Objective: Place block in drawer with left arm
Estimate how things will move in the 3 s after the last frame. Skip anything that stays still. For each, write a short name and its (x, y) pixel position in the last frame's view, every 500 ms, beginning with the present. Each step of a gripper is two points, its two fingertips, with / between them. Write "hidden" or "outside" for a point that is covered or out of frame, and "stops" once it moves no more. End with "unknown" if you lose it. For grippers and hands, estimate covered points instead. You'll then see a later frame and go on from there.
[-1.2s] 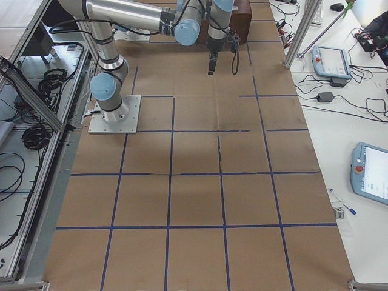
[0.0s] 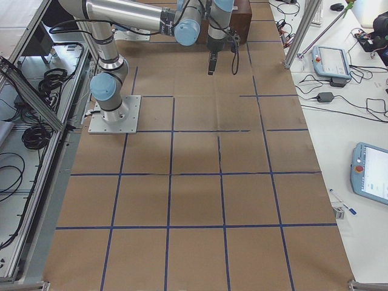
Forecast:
robot's left gripper: outside/(209, 4) outside/(209, 2) outside outside outside outside outside

